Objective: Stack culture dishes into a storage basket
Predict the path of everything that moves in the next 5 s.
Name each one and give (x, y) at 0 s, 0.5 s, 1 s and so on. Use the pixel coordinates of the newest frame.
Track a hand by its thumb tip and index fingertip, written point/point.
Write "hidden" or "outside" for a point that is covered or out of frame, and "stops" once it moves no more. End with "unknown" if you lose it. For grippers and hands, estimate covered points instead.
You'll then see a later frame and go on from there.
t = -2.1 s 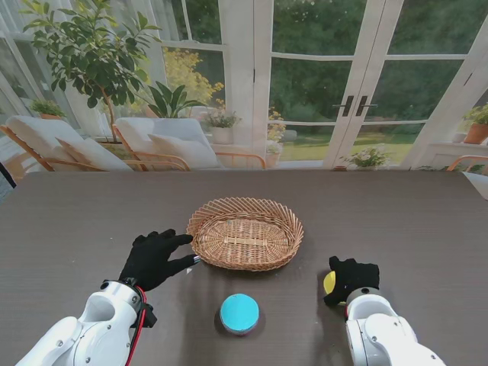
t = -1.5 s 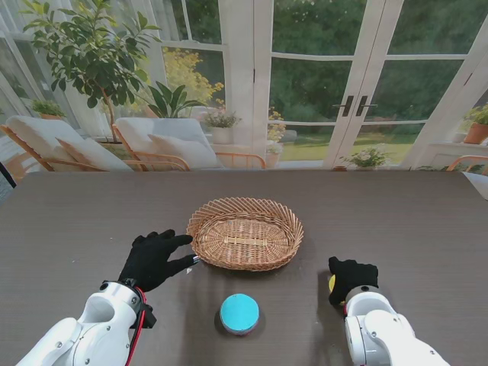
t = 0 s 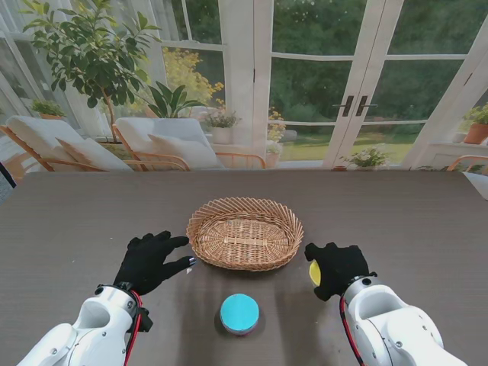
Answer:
yellow culture dish: (328, 274) (291, 299) (255, 322) (236, 321) (228, 317) (230, 313) (235, 312) stops
right robot hand: (318, 294)/(308, 252) (284, 321)/(268, 279) (251, 345)/(228, 304) (234, 345)/(210, 307) (227, 339)/(203, 304) (230, 336)/(205, 301) (234, 334)/(210, 299) (238, 333)/(213, 298) (239, 334)/(213, 299) (240, 336)/(213, 300) (240, 341)/(215, 302)

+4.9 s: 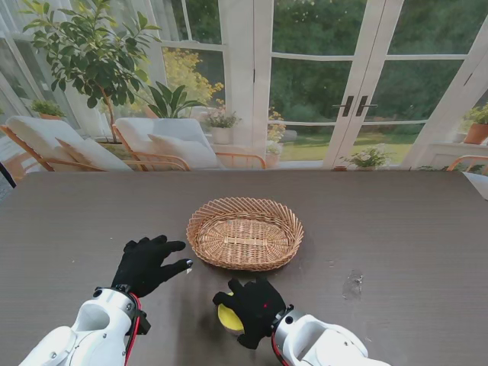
right robot hand: (240, 340)/(215, 301) (236, 345)/(212, 307) (233, 345)/(208, 306) (233, 345)/(207, 307) (233, 345)/(207, 309) (235, 344)/(208, 309) (239, 342)/(210, 309) (240, 342)/(211, 310) (239, 339)/(210, 307) (240, 338)/(212, 307) (240, 338)/(214, 306)

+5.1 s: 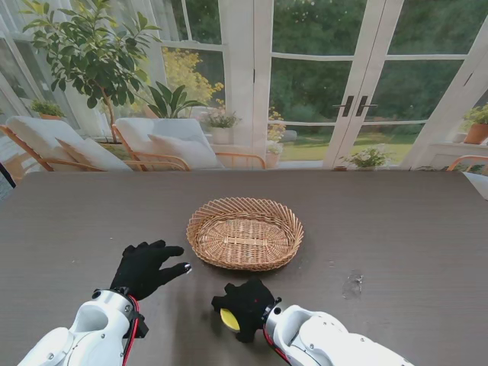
yellow culture dish: (239, 313) (242, 313) (244, 320) (245, 321) (240, 300) (228, 261) (219, 241) (217, 226) (224, 214) (232, 211) (235, 220)
blue culture dish: hidden hidden hidden hidden (244, 304) (233, 266) (224, 247) (222, 232) (227, 220) (235, 217) (238, 226)
pink culture dish: hidden hidden hidden (251, 326) (248, 308) (237, 272) (229, 253) (226, 238) (231, 226) (238, 223) (241, 231)
right robot hand: (240, 338)/(214, 306) (242, 338)/(217, 305) (244, 346)/(218, 311) (244, 348)/(219, 310) (237, 329)/(215, 290) (225, 289)/(207, 249) (216, 269)/(200, 229) (214, 251)/(200, 214) (218, 238)/(208, 202) (227, 235)/(217, 201) (231, 243)/(219, 210)

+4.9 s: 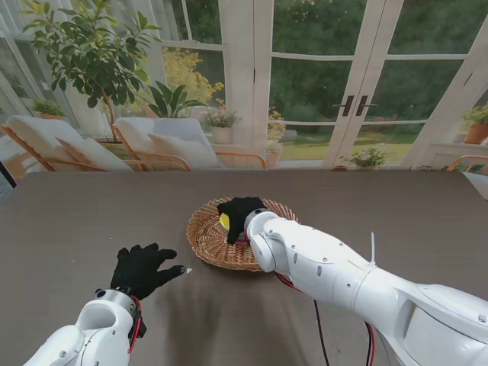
yellow culture dish: (235, 220) (236, 223) (237, 226) (237, 227) stops
right robot hand: (230, 242)/(219, 209) (232, 246)/(220, 213) (233, 248)/(220, 216) (233, 249)/(219, 217) (233, 249)/(218, 217) (233, 249)/(218, 218) (233, 250)/(218, 219) (232, 251)/(217, 220) stops

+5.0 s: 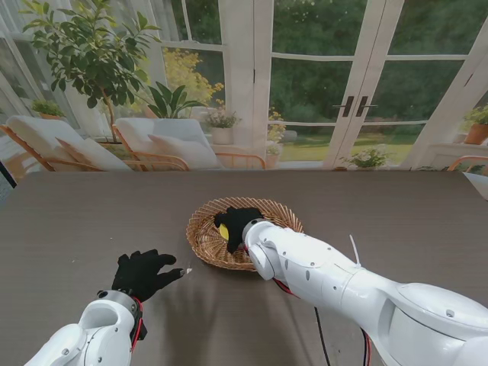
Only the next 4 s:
left robot hand: (184, 272)/(175, 259) (184, 272)/(175, 259) (183, 272)/(174, 260) (182, 273)/(174, 260) (182, 274)/(173, 261) (181, 274)/(173, 260) (186, 272)/(179, 259) (194, 267)/(189, 251) (203, 258)/(199, 239)
right robot hand: (230, 252)/(215, 222) (230, 252)/(214, 221) (229, 251)/(212, 220) (229, 249)/(212, 218) (227, 245)/(211, 213) (226, 229)/(216, 198) (244, 216)/(240, 187) (269, 220)/(267, 197) (287, 223)/(284, 204)

